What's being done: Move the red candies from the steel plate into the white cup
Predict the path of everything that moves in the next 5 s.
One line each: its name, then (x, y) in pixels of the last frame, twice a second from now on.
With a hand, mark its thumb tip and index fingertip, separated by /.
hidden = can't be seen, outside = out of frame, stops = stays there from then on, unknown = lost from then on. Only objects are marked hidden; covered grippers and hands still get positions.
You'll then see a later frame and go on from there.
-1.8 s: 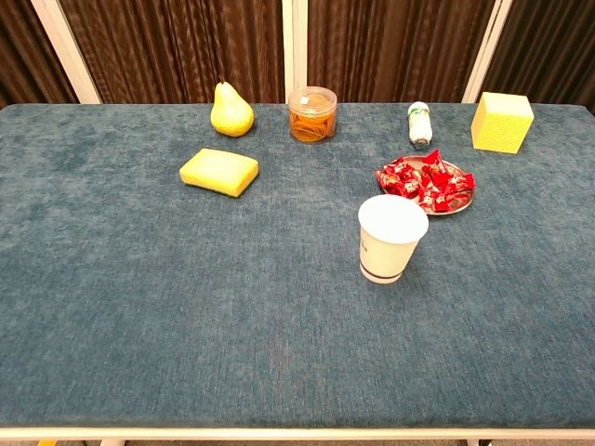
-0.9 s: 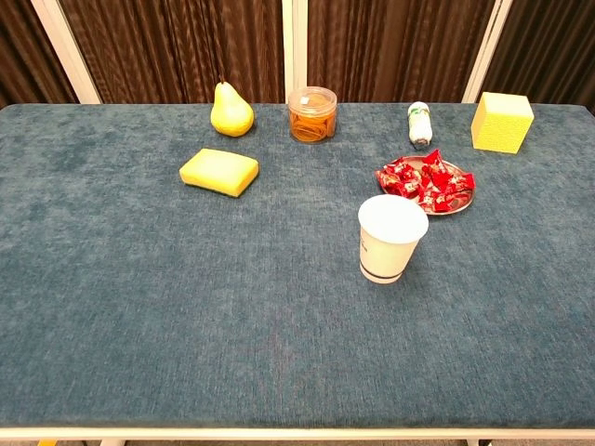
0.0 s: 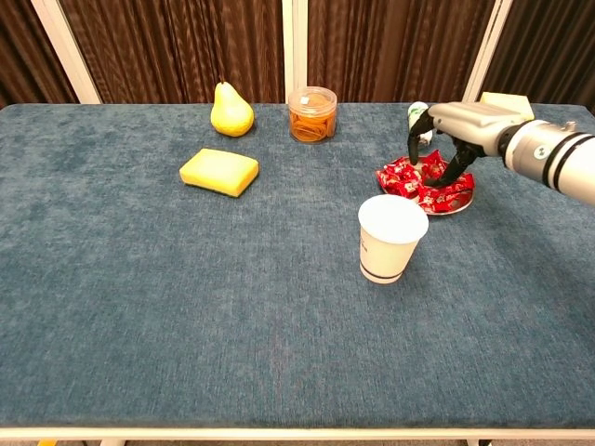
red wrapped candy: (409, 180) (412, 183) (414, 176) (406, 143) (392, 181) (384, 215) hidden hidden hidden hidden hidden
red wrapped candy: (430, 198) (432, 201) (440, 199) stops
red wrapped candy: (429, 179) (426, 181) (423, 181) (421, 181) (420, 181) stops
five-fingered robot hand: (426, 182)/(414, 163) (417, 193)/(407, 174) (415, 185)/(405, 168) (411, 153)/(399, 134) (403, 186)/(383, 171) (409, 190)/(382, 171) (453, 149)/(430, 126) (447, 168)/(430, 150) (433, 178)/(418, 160) (432, 180)/(419, 164) (431, 181)/(419, 166)

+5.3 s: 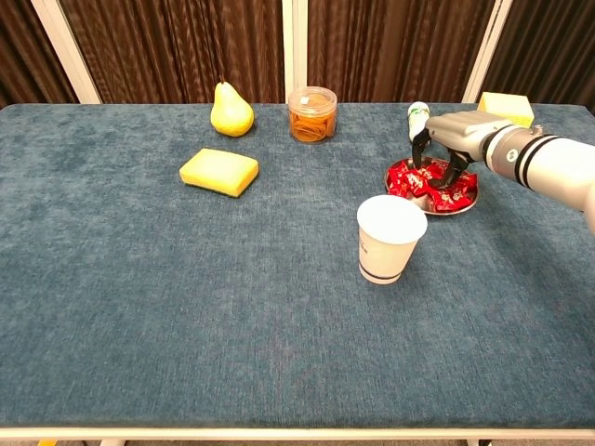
red wrapped candy: (426, 173) (425, 174) (416, 149) (389, 181) (375, 230) hidden hidden hidden hidden hidden hidden
red wrapped candy: (398, 187) (398, 187) (398, 187) (398, 187) (398, 187) (398, 187) (399, 188) (399, 189) (401, 189) (386, 163) (382, 189)
five-fingered robot hand: (430, 182)/(417, 167) (430, 178)/(421, 166) (419, 151)/(408, 140) (404, 181)/(383, 169) (411, 203)/(378, 184) (435, 161)/(406, 136) (417, 187)/(393, 167) (414, 201)/(392, 180) (412, 197)/(399, 181) (397, 170)/(382, 154) (395, 194)/(376, 179)

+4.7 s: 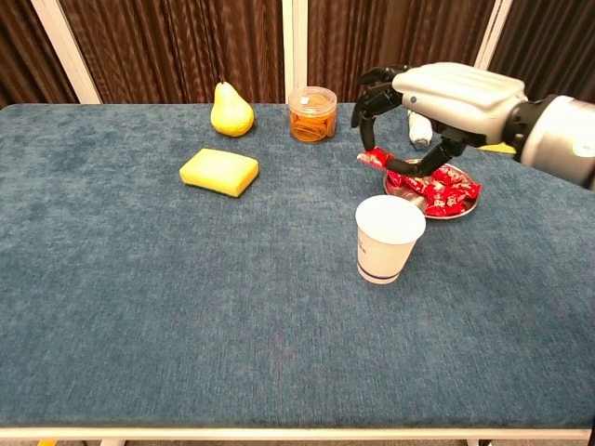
red wrapped candy: (375, 158) (388, 209) (387, 230) (387, 238) stops
red wrapped candy: (435, 203) (435, 203) (435, 203) (435, 203) (436, 203) (434, 203) (434, 202) (418, 185) (398, 189) (394, 221) (396, 236)
five-fingered robot hand: (388, 164)/(370, 149) (400, 214)/(380, 200) (415, 177)/(394, 159) (441, 167)/(425, 153) (453, 190)/(437, 176) (447, 208)/(426, 190) (442, 211)/(428, 195) (426, 189)/(414, 173) (409, 192)/(394, 178) (404, 198)/(372, 170) (432, 180)/(404, 154)

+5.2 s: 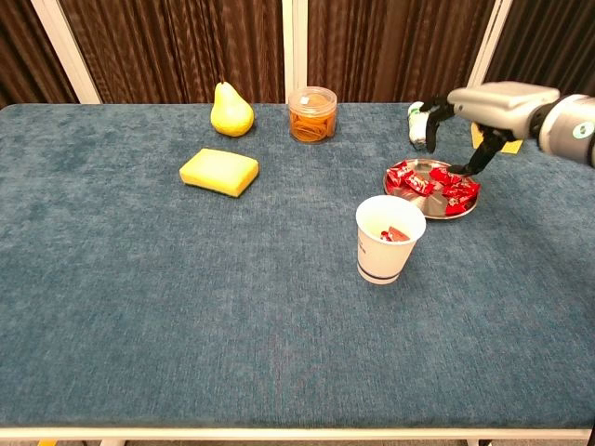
red wrapped candy: (419, 184) (419, 184) (417, 184) (416, 185) (411, 176) (399, 163) (401, 206) (399, 229) stops
five-fingered robot hand: (449, 169)/(431, 151) (438, 183)/(420, 170) (427, 191)/(413, 175) (423, 194)/(411, 177) (417, 184)/(405, 168) (407, 171)/(392, 154) (414, 203)/(390, 184) (435, 186)/(397, 153) (492, 200)/(463, 176) (476, 201)/(451, 181) (461, 203)/(441, 188)

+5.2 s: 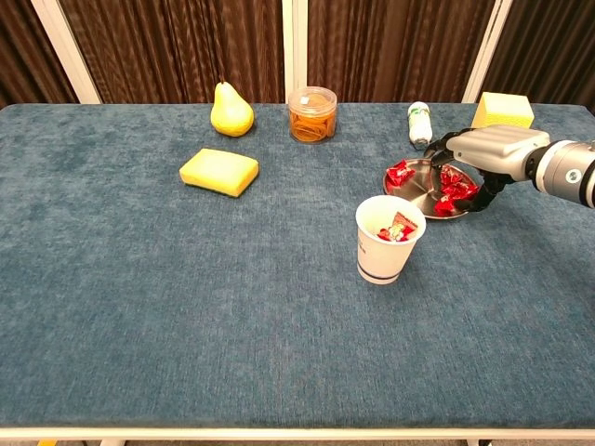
red wrapped candy: (446, 203) (442, 204) (429, 181) (402, 182) (386, 219) (377, 233) stops
five-fingered robot hand: (455, 204)/(437, 190) (449, 203)/(438, 194) (434, 177)/(424, 173) (404, 172)/(395, 174) (397, 196)/(376, 184) (430, 176)/(396, 143) (458, 156)/(432, 129) (432, 174)/(400, 153) (421, 185)/(401, 164) (424, 189)/(407, 172) (419, 187)/(406, 173)

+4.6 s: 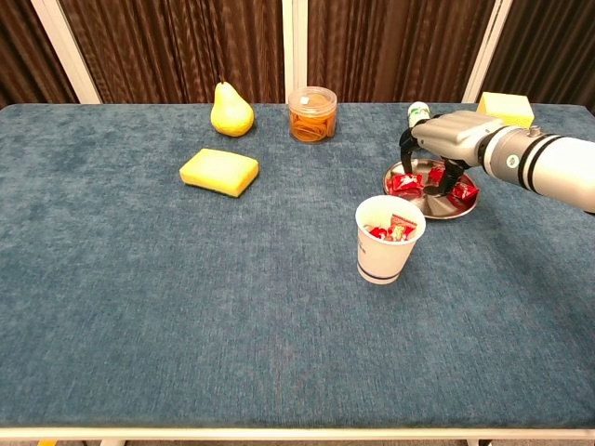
red wrapped candy: (407, 182) (405, 182) (389, 165) (383, 182) (388, 228) stops
red wrapped candy: (443, 176) (444, 176) (444, 176) (444, 176) (444, 176) (444, 176) (444, 176) (432, 176) (416, 179) stops
red wrapped candy: (462, 190) (461, 190) (460, 190) (460, 190) (460, 190) (460, 190) (460, 190) (448, 192) (435, 195) stops
five-fingered robot hand: (425, 190)/(409, 173) (418, 186)/(405, 173) (401, 169)/(388, 156) (397, 185)/(381, 171) (407, 207)/(369, 181) (468, 160)/(445, 138) (470, 172)/(453, 155) (452, 181)/(437, 165) (433, 185)/(418, 167) (422, 184)/(410, 169) (417, 185)/(408, 171)

